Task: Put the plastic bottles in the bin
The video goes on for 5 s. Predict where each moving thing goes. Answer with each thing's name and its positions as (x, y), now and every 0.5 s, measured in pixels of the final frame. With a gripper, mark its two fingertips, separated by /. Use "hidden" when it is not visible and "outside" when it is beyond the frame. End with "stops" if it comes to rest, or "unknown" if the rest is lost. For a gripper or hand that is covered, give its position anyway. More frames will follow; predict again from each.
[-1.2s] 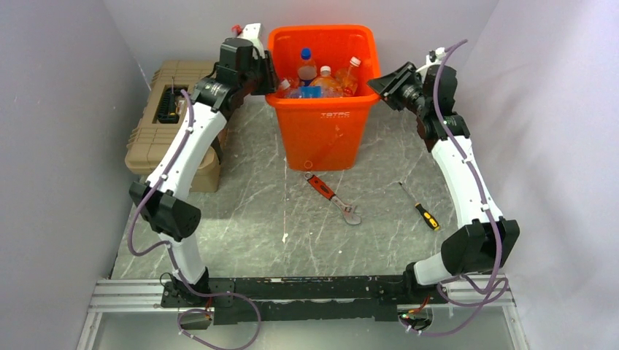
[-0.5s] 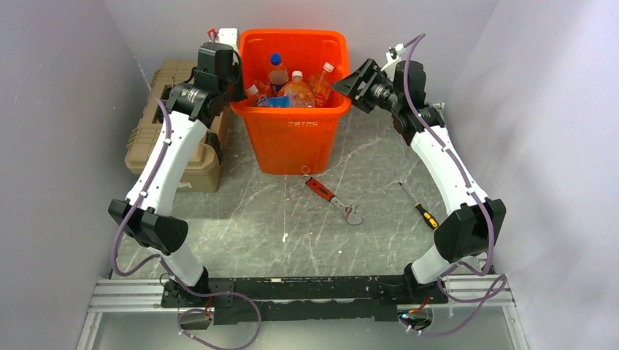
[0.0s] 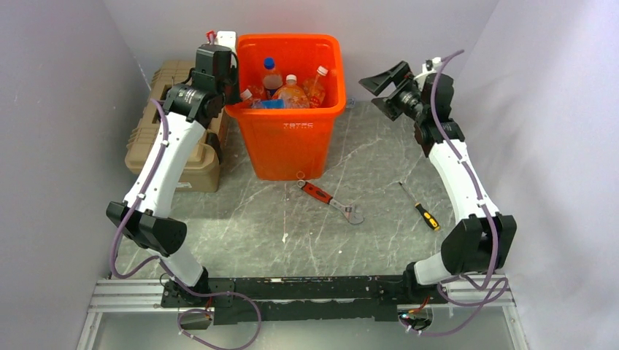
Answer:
orange plastic bin: (286, 104) (278, 108) (269, 110) stops
clear crumpled plastic bottle: (346, 102) (343, 102) (342, 102) (341, 102) (341, 104) (341, 114) (405, 46) (389, 68) (367, 106) (338, 114) (305, 76)
robot's left gripper: (227, 89)/(233, 90) (214, 92)/(220, 93) (200, 95)/(223, 96) (183, 98)/(220, 98) (181, 100)/(219, 100) (173, 97)/(212, 96) (195, 82)/(230, 86) (254, 90)/(273, 116) (307, 93)/(307, 116) (338, 109)/(335, 131) (330, 105)/(330, 108)
robot's right gripper: (360, 81)/(372, 100) (359, 101)/(368, 121) (348, 103)/(354, 123) (345, 94)/(347, 113) (342, 101)/(341, 108) (352, 108)/(352, 109) (420, 32)/(421, 33) (394, 53)/(395, 53) (369, 95)/(369, 94) (327, 107)/(327, 106) (333, 110)/(343, 93)

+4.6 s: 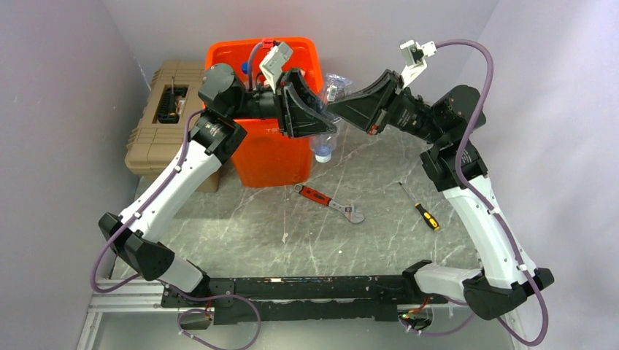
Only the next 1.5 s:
clear crumpled plastic bottle: (330, 116) (295, 60) (291, 65) (296, 85)
robot's left gripper: (338, 118)/(336, 127) (312, 74)/(314, 78) (268, 58)/(298, 69) (193, 62)/(233, 62)
robot's right gripper: (327, 105)/(327, 104) (353, 116)/(367, 96) (376, 133)/(401, 120) (381, 122)/(411, 122)

